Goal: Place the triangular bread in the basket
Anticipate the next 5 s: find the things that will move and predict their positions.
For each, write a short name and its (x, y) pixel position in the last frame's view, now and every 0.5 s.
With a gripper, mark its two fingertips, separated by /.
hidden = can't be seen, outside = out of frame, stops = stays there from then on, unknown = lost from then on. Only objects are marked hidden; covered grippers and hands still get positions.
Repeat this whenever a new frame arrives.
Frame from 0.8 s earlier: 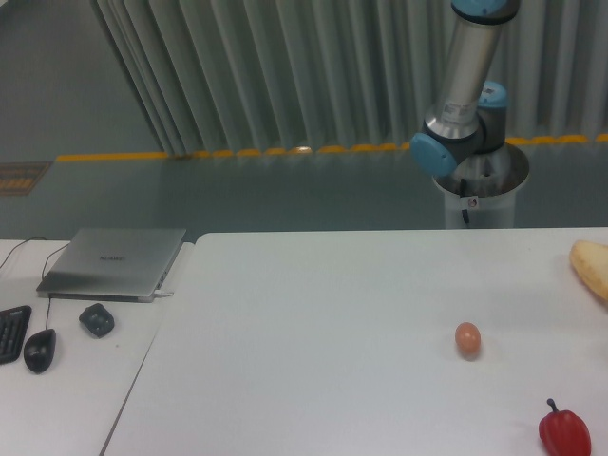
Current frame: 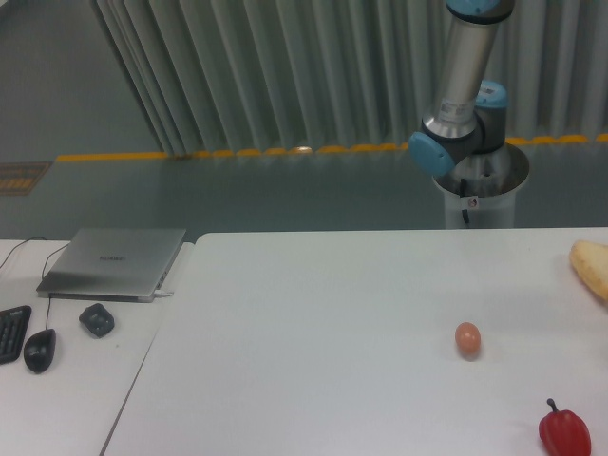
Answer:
gripper: outside outside outside outside outside/(602, 249) outside/(604, 254) outside/(598, 260) outside outside outside outside

